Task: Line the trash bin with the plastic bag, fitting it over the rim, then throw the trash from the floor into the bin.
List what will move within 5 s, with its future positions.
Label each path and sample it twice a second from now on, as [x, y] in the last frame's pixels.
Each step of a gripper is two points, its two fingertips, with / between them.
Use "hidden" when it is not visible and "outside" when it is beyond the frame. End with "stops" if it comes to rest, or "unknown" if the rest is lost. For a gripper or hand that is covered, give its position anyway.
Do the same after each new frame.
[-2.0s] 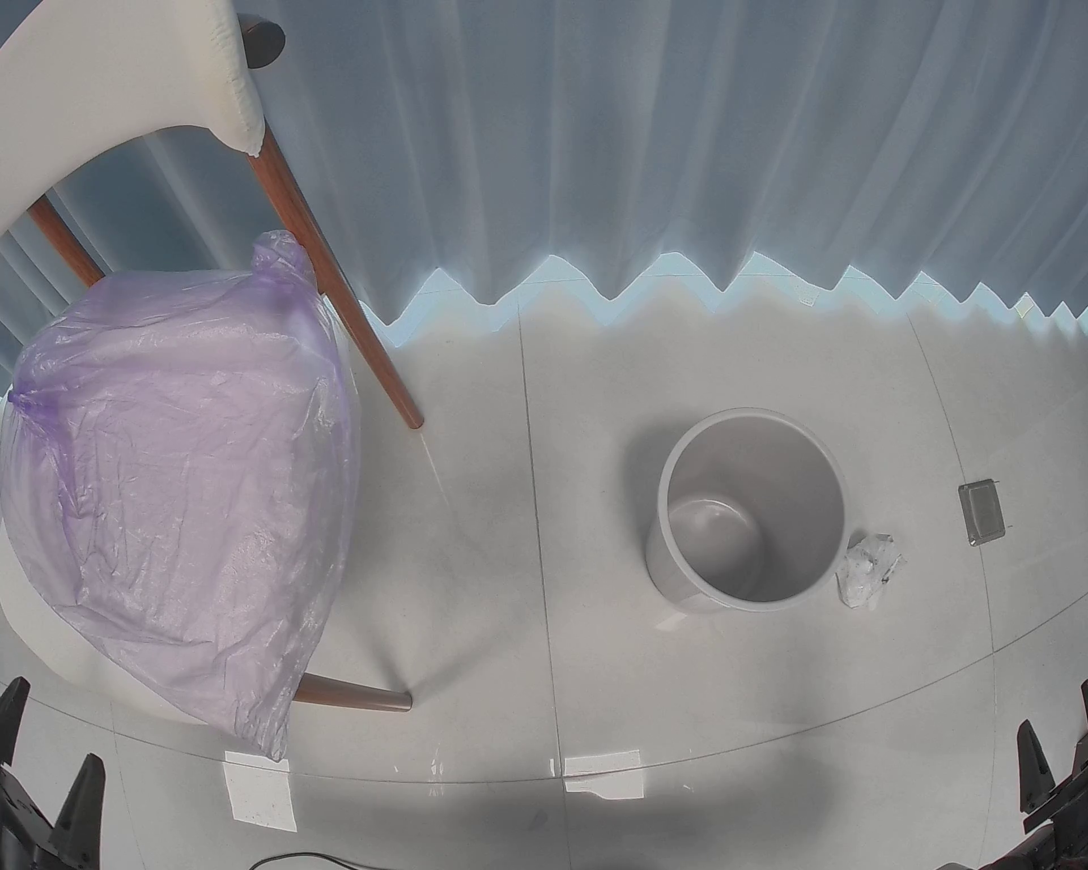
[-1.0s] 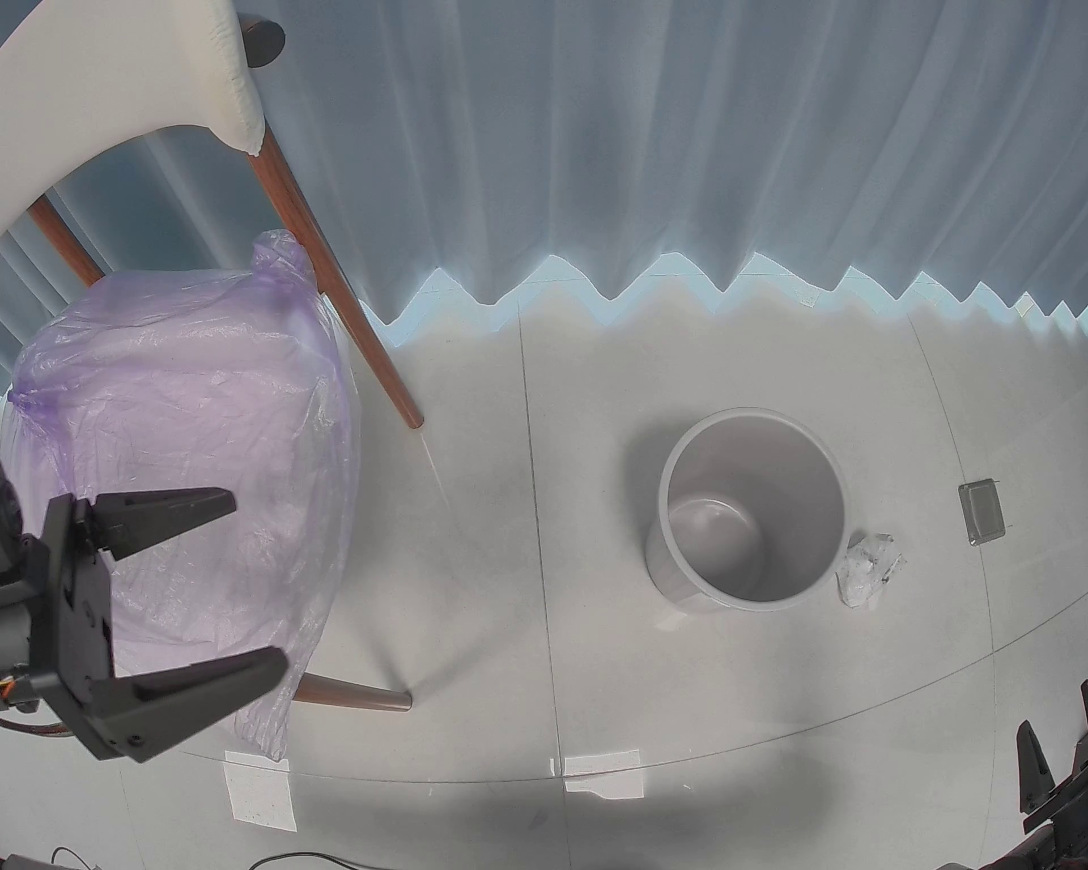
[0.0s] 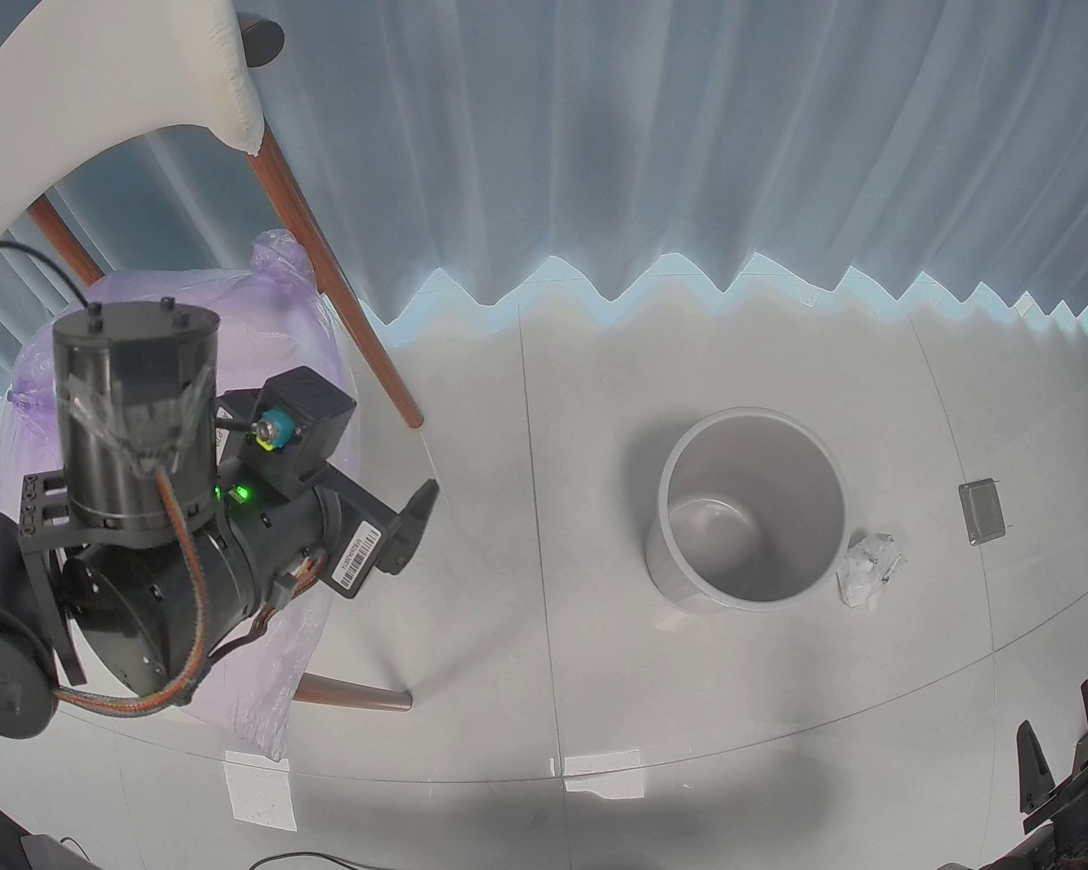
purple plastic bag: [192, 483] [192, 483] [192, 483] [193, 483] [197, 484] [216, 488] [231, 493] [226, 488] [212, 481] [218, 485] [238, 495]
robot's left gripper: [305, 398]/[426, 487] [304, 416]/[415, 502] [304, 432]/[404, 518] [273, 421]/[368, 496] [321, 452]/[326, 456] [366, 516]/[372, 520] [388, 518]/[393, 519] [295, 397]/[296, 395] [286, 410]/[286, 408] [294, 412]/[293, 410] [316, 417]/[315, 416]

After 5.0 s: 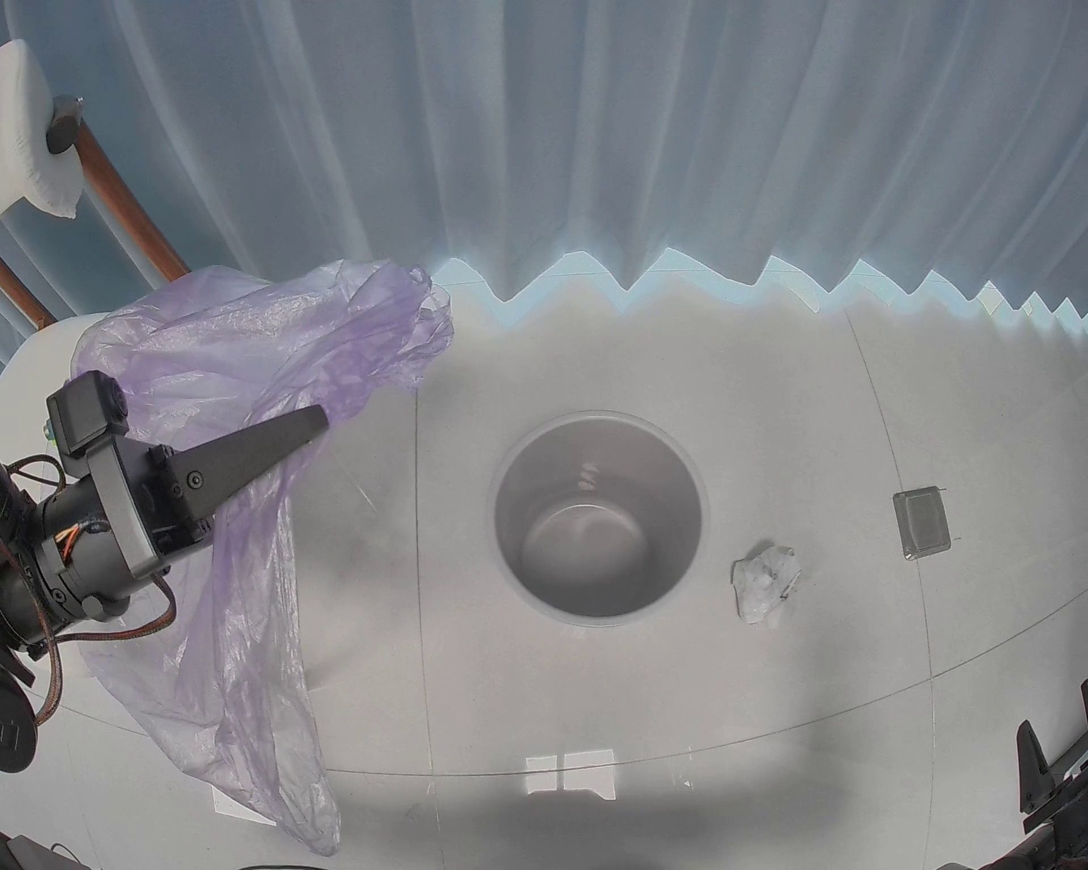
purple plastic bag: [238, 495] [335, 466] [440, 466] [485, 491] [500, 510] [505, 533] [521, 522] [540, 517] [530, 580] [526, 623] [511, 630]
robot's left gripper: [316, 417]/[315, 416] [382, 353]/[381, 351] [486, 363]/[487, 361] [549, 369]/[550, 367] [590, 427]/[592, 426] [606, 402]/[608, 401] [537, 378]/[539, 376] [568, 353]/[570, 351] [562, 424]/[564, 423] [534, 492]/[536, 494] [498, 520]/[500, 520]
robot's right gripper: [1026, 726]/[1083, 689] [1026, 726]/[1083, 689] [1026, 726]/[1083, 689] [1026, 726]/[1083, 689] [1026, 726]/[1083, 689] [1026, 726]/[1083, 689] [1026, 726]/[1083, 689] [1026, 726]/[1083, 689] [1026, 726]/[1083, 689] [1043, 709]/outside [1060, 593]/[1060, 602]

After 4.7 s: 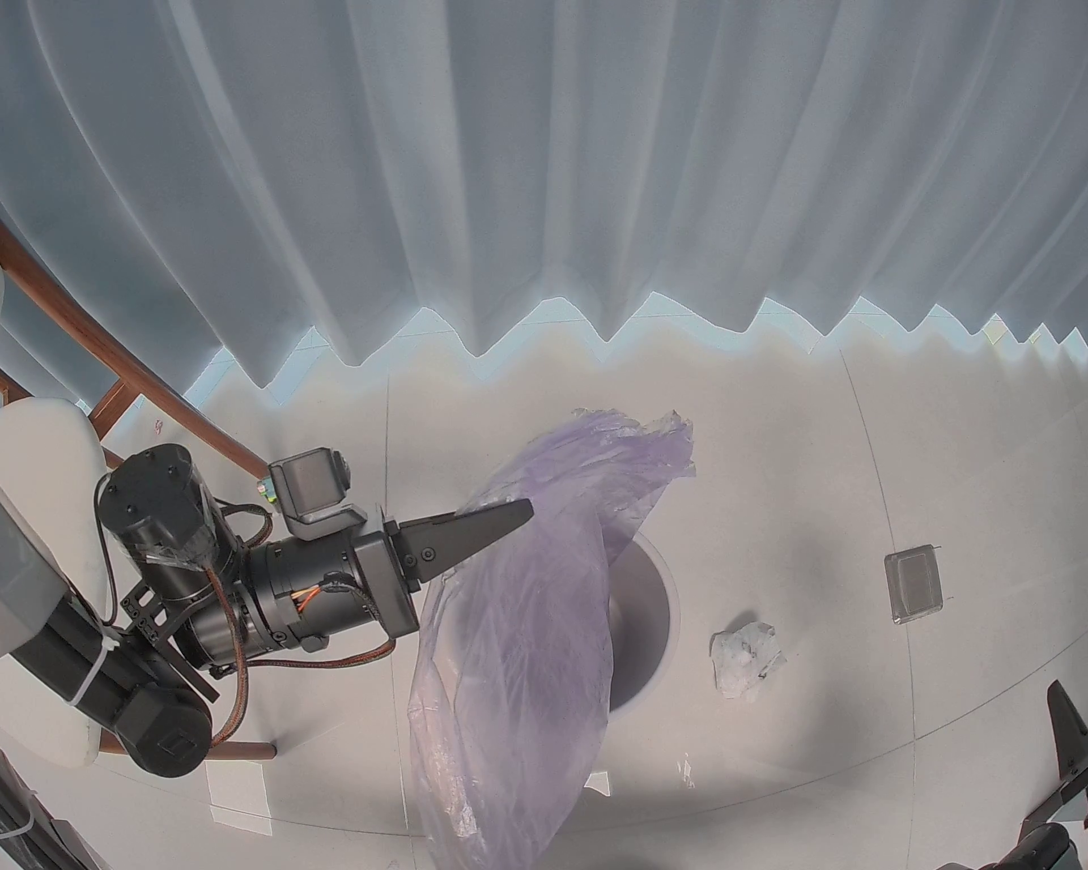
purple plastic bag: [527, 630] [500, 630] [461, 620] [451, 596] [461, 583] [470, 569] [479, 555] [486, 546] [486, 558] [513, 567] [545, 573]
robot's left gripper: [523, 507]/[525, 509] [483, 508]/[485, 508] [466, 448]/[469, 447] [474, 400]/[477, 398] [495, 390]/[498, 389] [498, 385]/[501, 383] [497, 386]/[500, 385] [507, 430]/[510, 429] [502, 433]/[505, 432] [507, 464]/[510, 463] [609, 573]/[614, 575]
robot's right gripper: [1054, 688]/outside [1006, 525]/[1005, 570] [756, 569]/[807, 593] [641, 769]/[646, 767] [505, 827]/[508, 822] [395, 786]/[399, 783] [485, 612]/[489, 611] [480, 571]/[485, 571] [474, 761]/[479, 759] [624, 823]/[627, 820] [828, 624]/[829, 625]

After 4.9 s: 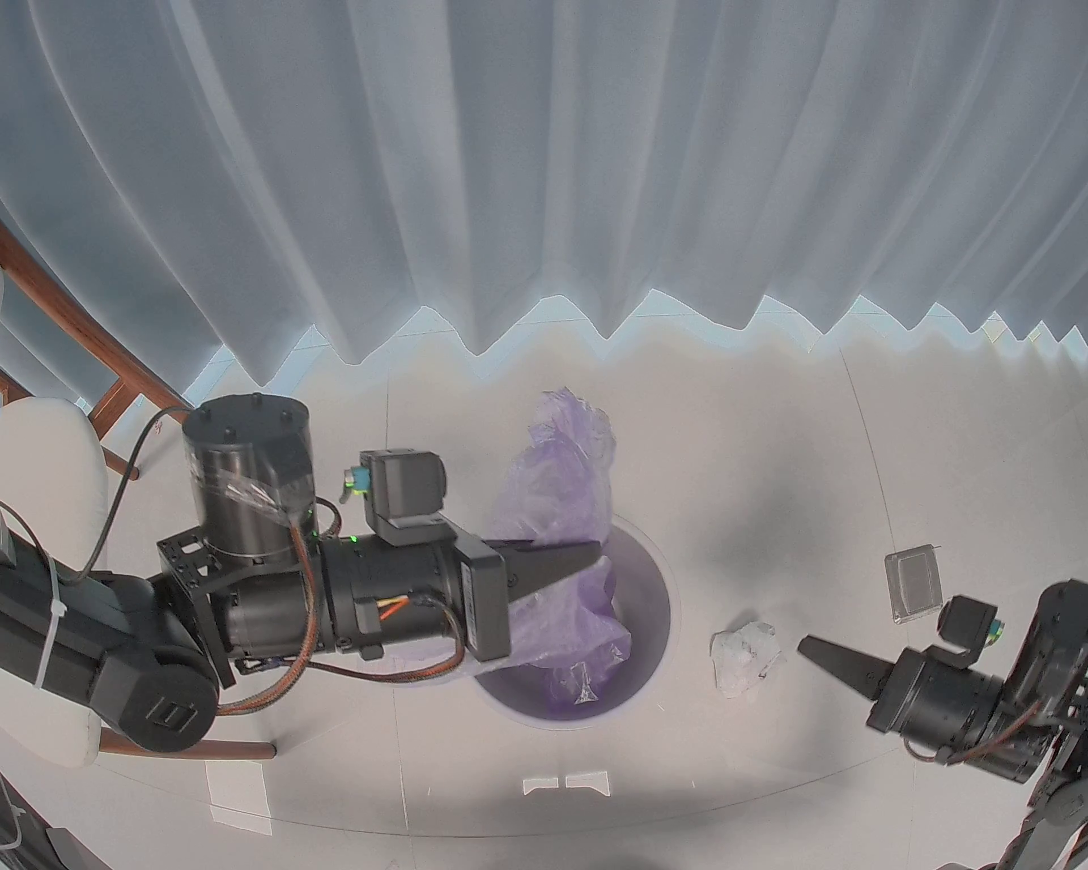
purple plastic bag: [541, 573] [562, 577] [559, 583] [553, 587] [549, 587] [545, 588] [537, 598] [539, 610] [539, 625] [536, 631] [532, 637]
robot's left gripper: [591, 547]/[595, 549] [618, 654]/[622, 659] [600, 682]/[604, 687] [589, 701]/[593, 707] [581, 693]/[585, 699] [578, 661]/[581, 667] [546, 654]/[549, 660] [542, 687]/[542, 693] [520, 713]/[519, 718] [514, 723]/[512, 728] [497, 744]/[495, 749]
robot's right gripper: [804, 652]/[806, 652] [826, 525]/[828, 526] [715, 455]/[717, 453] [577, 488]/[580, 484] [575, 599]/[577, 594] [668, 534]/[670, 532] [817, 555]/[819, 557] [877, 618]/[878, 621] [816, 643]/[819, 648] [677, 593]/[741, 632] [594, 583]/[669, 621]

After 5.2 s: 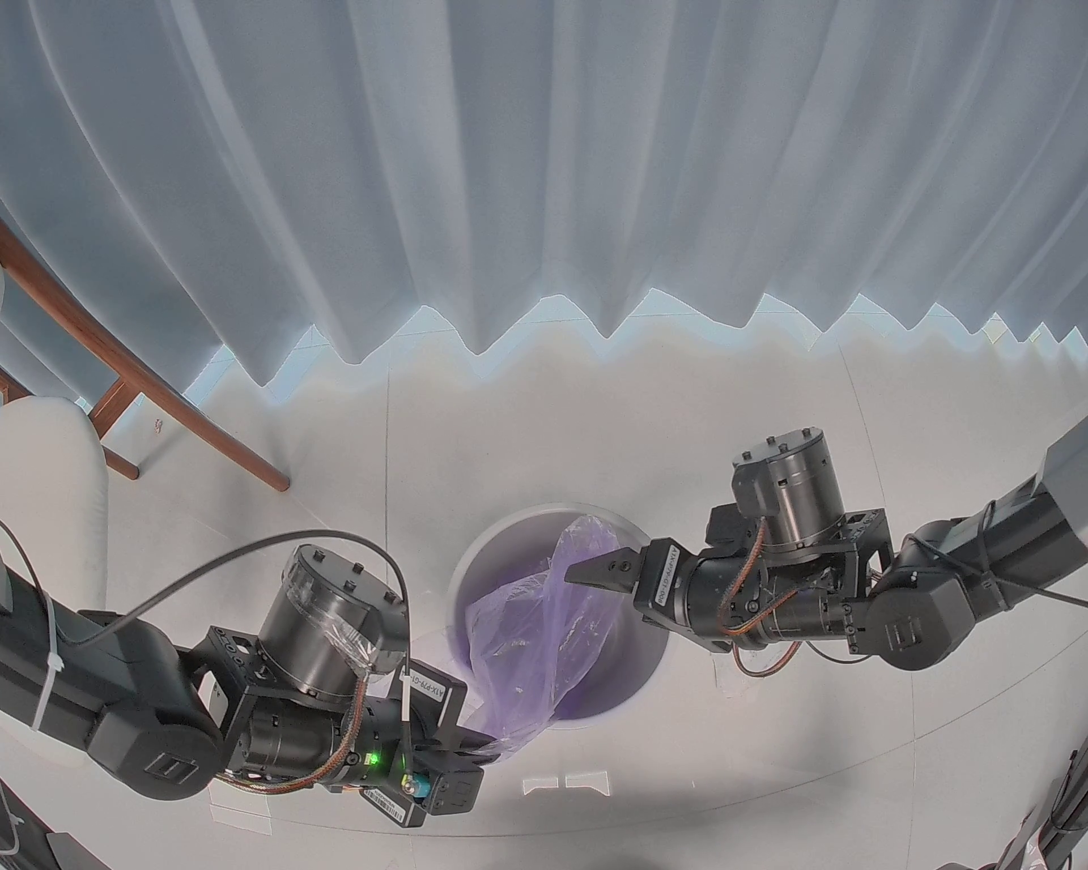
purple plastic bag: [530, 639] [532, 642] [551, 656] [571, 685] [569, 680] [567, 676] [564, 671] [576, 647] [579, 649] [570, 652] [558, 652]
robot's left gripper: [497, 744]/[495, 750] [494, 746]/[493, 751] [492, 741]/[489, 805] [464, 724]/[535, 817] [436, 705]/[474, 815] [439, 716]/[461, 822] [432, 687]/[460, 781] [438, 714]/[451, 754] [440, 726]/[441, 731] [429, 743]/[431, 747] [404, 764]/[407, 764]
robot's right gripper: [574, 580]/[649, 622] [604, 594]/[609, 597] [650, 613]/[655, 615] [688, 644]/[692, 645] [718, 631]/[722, 632] [710, 606]/[714, 608] [708, 603]/[712, 605] [716, 590]/[720, 592] [728, 603]/[731, 605] [729, 611]/[733, 613] [734, 616]/[738, 617]

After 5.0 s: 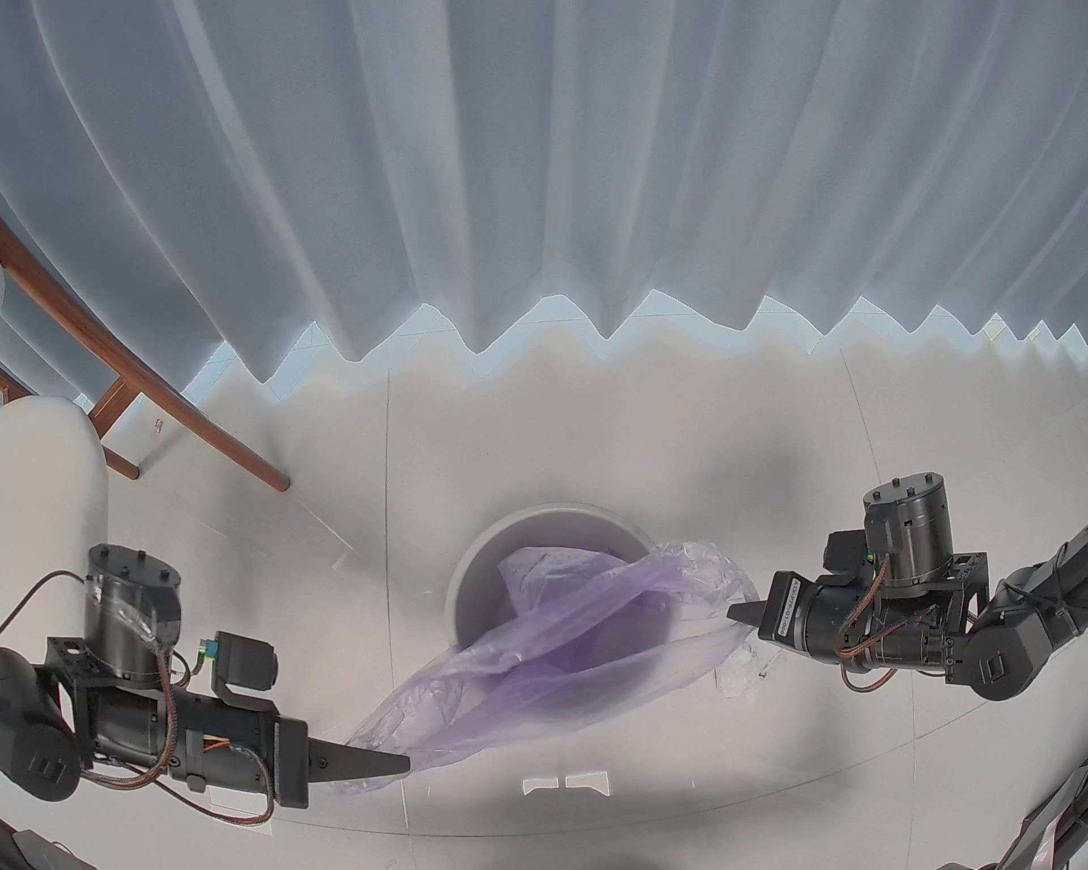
purple plastic bag: [558, 652] [553, 648] [557, 634] [573, 604] [572, 576] [561, 566] [568, 577] [564, 578] stops
robot's left gripper: [404, 764]/[407, 764] [379, 780]/[381, 781] [412, 687]/[416, 688] [463, 638]/[466, 637] [460, 545]/[463, 542] [431, 542]/[434, 539] [422, 572]/[425, 570] [429, 565]/[432, 562] [428, 564]/[431, 562] [427, 562]/[431, 559] [425, 556]/[428, 553]
robot's right gripper: [734, 616]/[738, 617] [738, 603]/[742, 604] [729, 633]/[732, 634] [748, 623]/[752, 625] [727, 495]/[731, 497] [723, 506]/[726, 508] [736, 539]/[739, 540] [723, 472]/[765, 539] [645, 492]/[688, 586] [595, 481]/[635, 569] [611, 554]/[613, 559]

